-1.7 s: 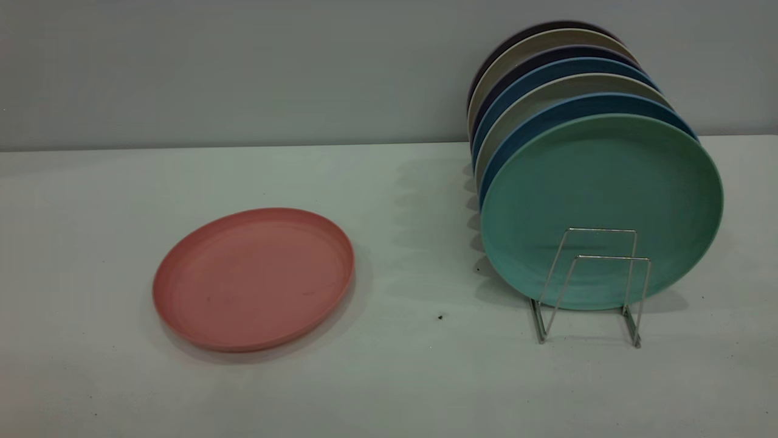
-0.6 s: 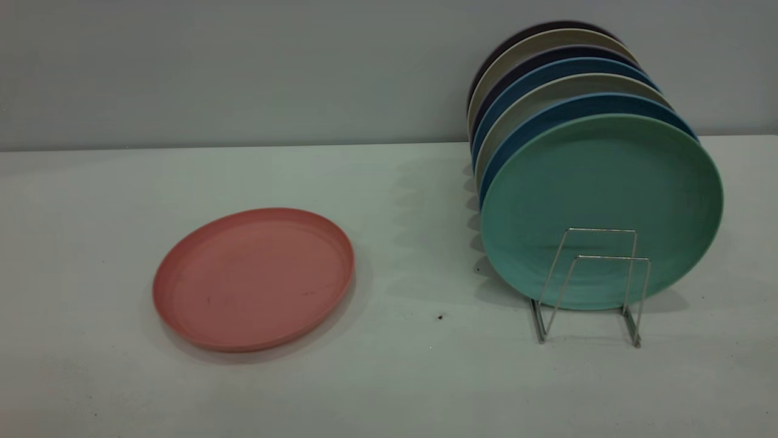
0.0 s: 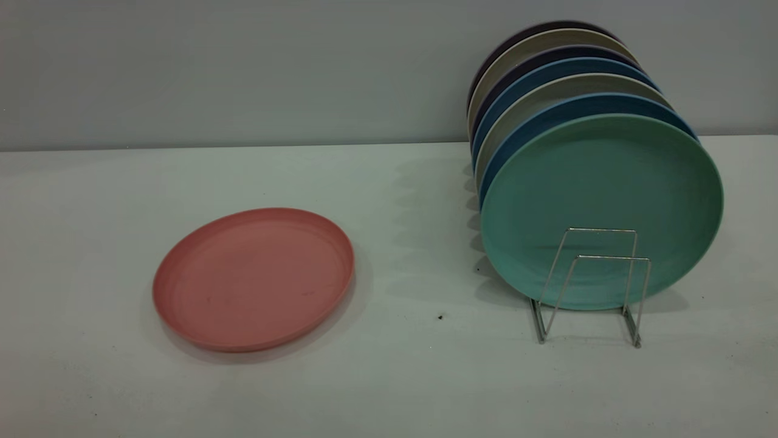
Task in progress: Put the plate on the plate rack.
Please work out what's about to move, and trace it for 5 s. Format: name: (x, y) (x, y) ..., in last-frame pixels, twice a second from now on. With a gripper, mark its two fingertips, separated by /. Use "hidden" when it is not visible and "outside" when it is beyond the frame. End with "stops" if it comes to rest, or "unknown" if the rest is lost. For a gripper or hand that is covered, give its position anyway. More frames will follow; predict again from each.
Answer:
pink plate: (254, 280) (254, 280) (254, 280) (254, 280) (254, 280) (254, 280) (254, 280) (254, 280) (252, 281) (248, 283) (241, 298)
robot's left gripper: outside outside outside outside outside (52, 258)/(86, 254) (127, 277)/(154, 271) (140, 296)/(167, 290) (144, 287)/(165, 283) (162, 290)/(171, 289) (171, 262)/(172, 262)
robot's right gripper: outside outside outside outside (750, 167)/(776, 159) (668, 158)/(692, 153) (640, 152)/(663, 147) (640, 152)/(662, 147) (640, 151)/(662, 146) (640, 151)/(662, 146) (642, 165)/(663, 159)

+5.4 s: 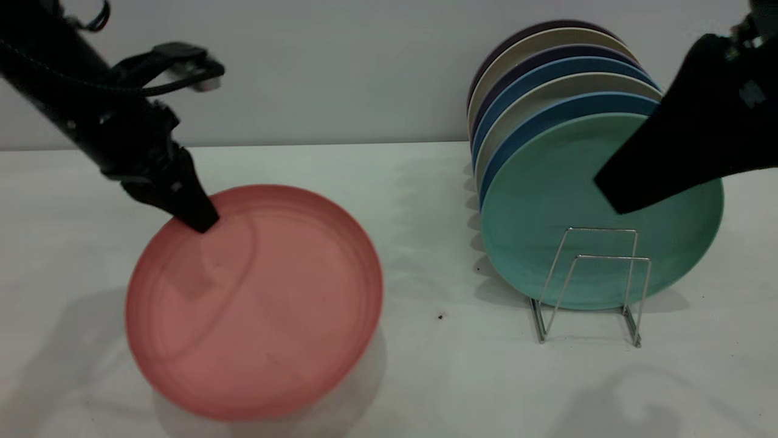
pink plate: (254, 302) (270, 316) (311, 339) (331, 325) (332, 322) (316, 329) (325, 334) (337, 330) (351, 349) (383, 354) (453, 325)
robot's left gripper: (206, 224)/(207, 225) (240, 213)/(240, 214) (289, 222)/(289, 222) (303, 206)/(304, 207) (308, 200)/(308, 201) (298, 206)/(298, 207) (305, 210)/(306, 211) (316, 208)/(316, 209) (315, 210)/(315, 211) (251, 253)/(250, 275) (190, 243)/(211, 278)
robot's right gripper: (618, 192)/(635, 182) (551, 181)/(569, 172) (497, 225)/(520, 215) (437, 272)/(463, 257) (423, 283)/(450, 268) (410, 219)/(436, 207) (436, 252)/(462, 236) (410, 264)/(431, 255) (419, 283)/(424, 281) (446, 299)/(449, 296) (503, 260)/(507, 256)

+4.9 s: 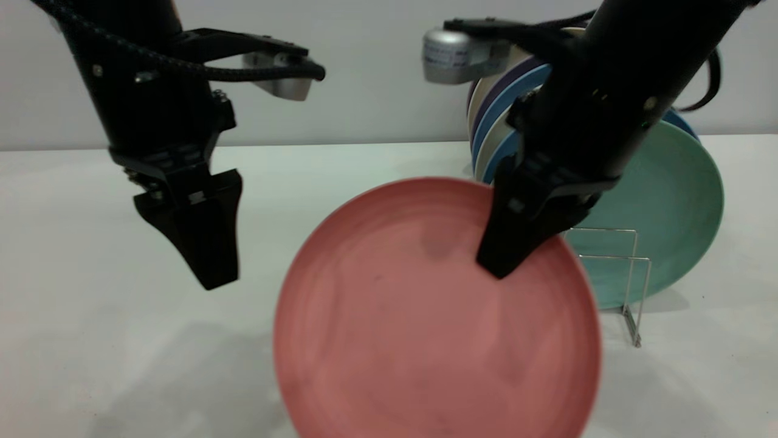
pink plate: (438, 333) (535, 280) (596, 241) (596, 169) (612, 136) (623, 129) (628, 133) (633, 137) (631, 161) (627, 179) (603, 186)
robot's left gripper: (204, 247)/(222, 283) (126, 220)/(170, 235) (117, 216)/(166, 226) stops
robot's right gripper: (493, 268)/(496, 264) (573, 199)/(577, 195) (619, 150)/(622, 144) (608, 77)/(610, 68) (628, 40)/(630, 31) (636, 25)/(638, 16) (632, 51)/(633, 42) (646, 57)/(648, 49) (632, 98)/(634, 90) (634, 106)/(635, 98) (610, 113)/(611, 105)

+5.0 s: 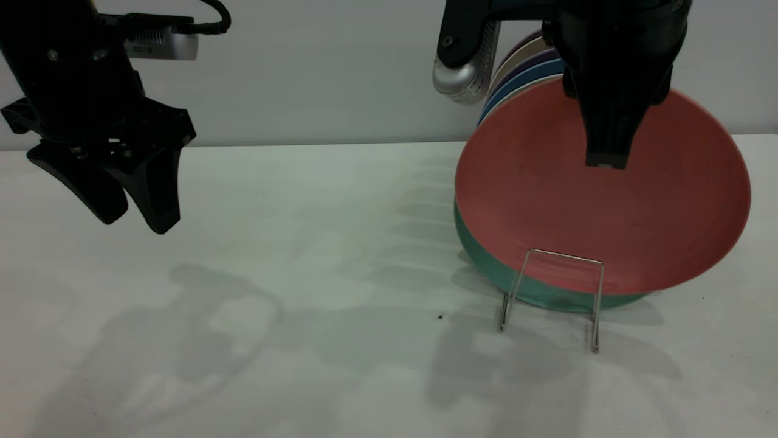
pink plate: (603, 186) (605, 190) (601, 193) (594, 199) (575, 207) (569, 242) stops
robot's left gripper: (119, 215)/(168, 224) (119, 215)/(168, 224) (119, 215)/(168, 224) (118, 215)/(168, 224) (122, 212)/(170, 221) (124, 209)/(169, 221) (91, 86)/(140, 98) (21, 22)/(74, 33) outside outside outside
robot's right gripper: (610, 113)/(611, 105) (611, 117)/(612, 109) (604, 122)/(605, 114) (600, 129)/(601, 120) (586, 146)/(590, 129) (575, 158)/(581, 131) (590, 111)/(602, 85) outside outside outside outside

